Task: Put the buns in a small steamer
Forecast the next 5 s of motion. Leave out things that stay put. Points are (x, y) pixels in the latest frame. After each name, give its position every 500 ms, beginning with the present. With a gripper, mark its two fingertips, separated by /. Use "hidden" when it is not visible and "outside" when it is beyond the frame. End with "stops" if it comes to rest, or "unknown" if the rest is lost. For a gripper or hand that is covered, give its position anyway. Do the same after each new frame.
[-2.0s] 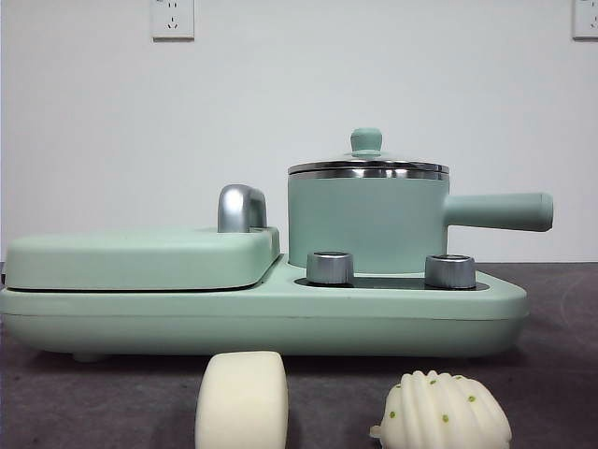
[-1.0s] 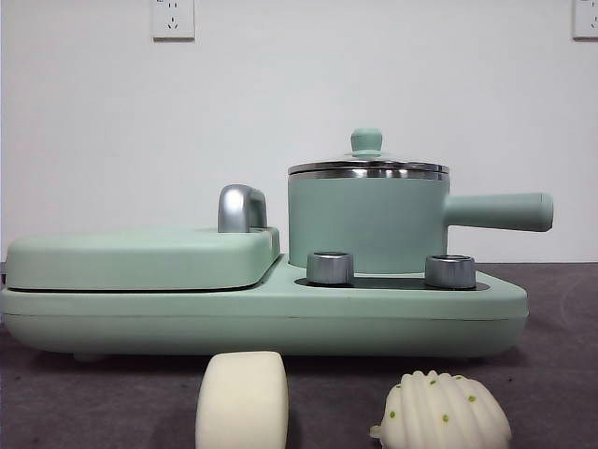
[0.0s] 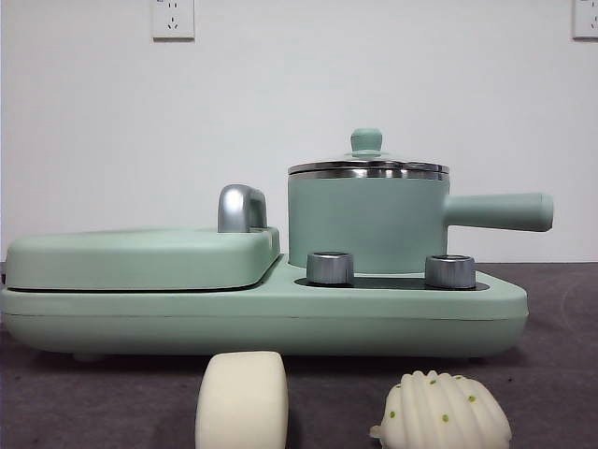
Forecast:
glass lid with green knob: (368, 159) (368, 159) (368, 159) (368, 159) (368, 159) (368, 159) (368, 159) (368, 156) (362, 114) (306, 100) (213, 116)
left gripper: outside (62, 8)/(87, 0) (111, 58)/(148, 1) (182, 74)/(231, 22) (254, 98)/(311, 59) (325, 140)/(386, 115) (343, 154)/(399, 148) (355, 146)/(388, 144) (347, 97)/(380, 95) (292, 82)/(326, 81) (204, 100)/(234, 101)

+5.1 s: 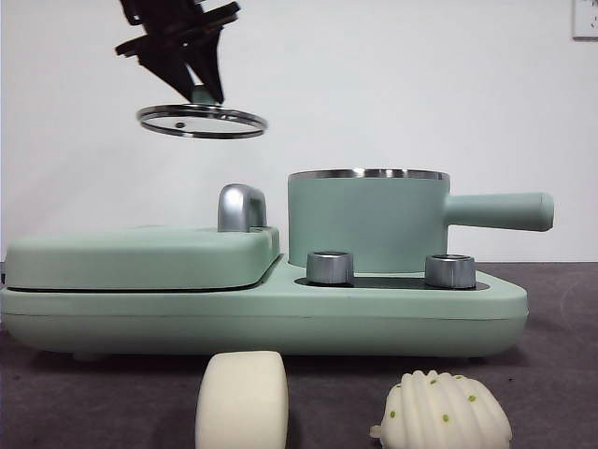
glass lid with green knob: (202, 118) (173, 120) (173, 120) (172, 120) (170, 120) stops
smooth white bun: (242, 405) (242, 405) (242, 405) (242, 402) (250, 346) (304, 110) (348, 166) hidden hidden hidden hidden
left gripper: (193, 102)/(222, 103) (163, 105)/(192, 107) (163, 105)/(192, 107) (163, 105)/(191, 106) (162, 105)/(190, 106) stops
right gripper: outside (330, 33)/(421, 135) (160, 251)/(307, 287) (174, 388)/(301, 375) (212, 353)/(289, 335) (281, 111)/(325, 109) (330, 177)/(364, 175) (323, 202)/(367, 205) (307, 168)/(367, 179) (310, 82)/(380, 100) (365, 114)/(447, 116)

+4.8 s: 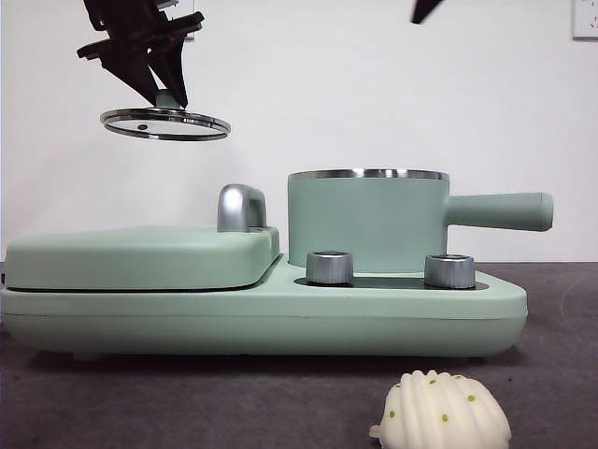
glass lid with green knob: (166, 121) (166, 121) (166, 121) (166, 121) (166, 121) (166, 121) (166, 121) (166, 121) (168, 121) (176, 121) (271, 112)
ridged bun with green specks: (443, 416) (443, 416) (444, 417) (445, 391) (423, 275) (405, 215) (394, 181) hidden hidden hidden hidden
left gripper: (157, 106)/(186, 108) (157, 106)/(186, 108) (157, 106)/(186, 108) (157, 106)/(186, 108) (157, 106)/(186, 108) (157, 106)/(186, 108) (157, 106)/(186, 108) (157, 106)/(186, 108) (158, 106)/(187, 108) (165, 105)/(195, 107) (257, 94)/(290, 95)
right gripper: (336, 0)/(415, 22) (415, 310)/(501, 278) (387, 390)/(480, 360) (405, 410)/(471, 379) (393, 267)/(439, 256) (383, 210)/(414, 205) (375, 191)/(405, 189) (362, 193)/(414, 193) (366, 121)/(430, 123) (461, 0)/(526, 0) outside

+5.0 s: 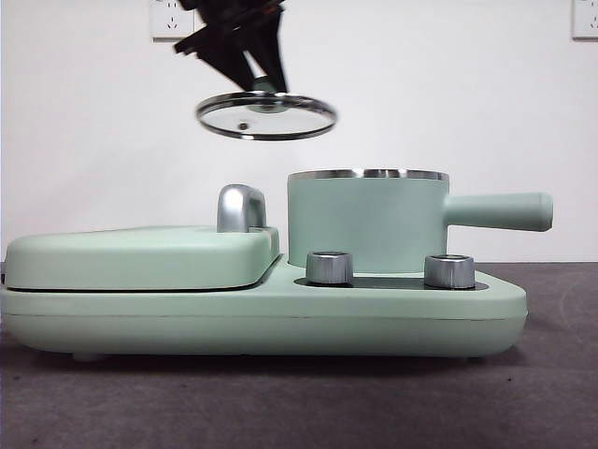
glass lid with green knob: (267, 113) (361, 91) (375, 125) (369, 151) (368, 159) stops
left gripper: (253, 95)/(286, 96) (343, 69)/(382, 68) (360, 106)/(396, 105) (356, 140)/(389, 140) (353, 151)/(387, 150) (284, 73)/(364, 36) outside outside outside outside outside

